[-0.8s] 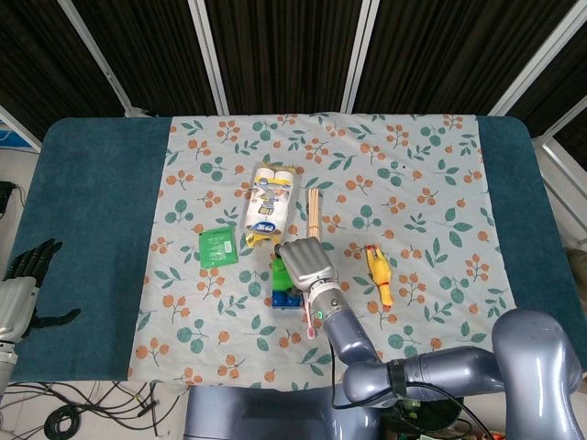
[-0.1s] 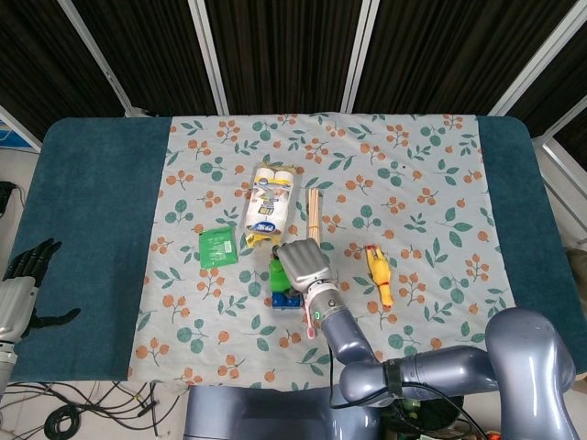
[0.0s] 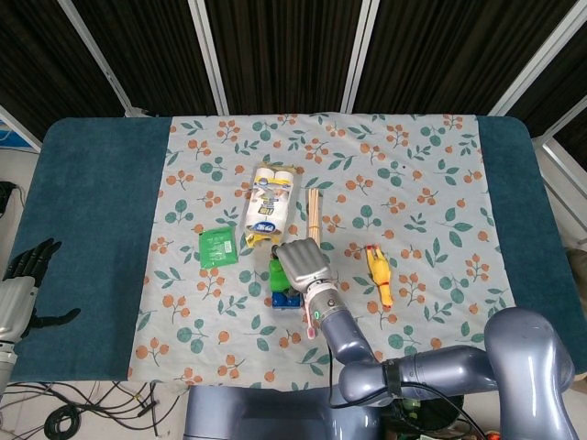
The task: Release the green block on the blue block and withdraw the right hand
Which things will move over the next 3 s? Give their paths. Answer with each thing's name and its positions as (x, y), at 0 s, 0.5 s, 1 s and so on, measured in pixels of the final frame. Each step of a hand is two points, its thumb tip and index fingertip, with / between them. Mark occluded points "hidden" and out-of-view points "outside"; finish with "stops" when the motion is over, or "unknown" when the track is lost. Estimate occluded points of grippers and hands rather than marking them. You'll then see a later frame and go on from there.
right robot hand: (286, 292)/(275, 257) (285, 292)/(274, 257) (286, 295)/(276, 261) (288, 297)/(277, 263) (292, 296)/(273, 248) (299, 292)/(275, 232) (366, 291)/(354, 227)

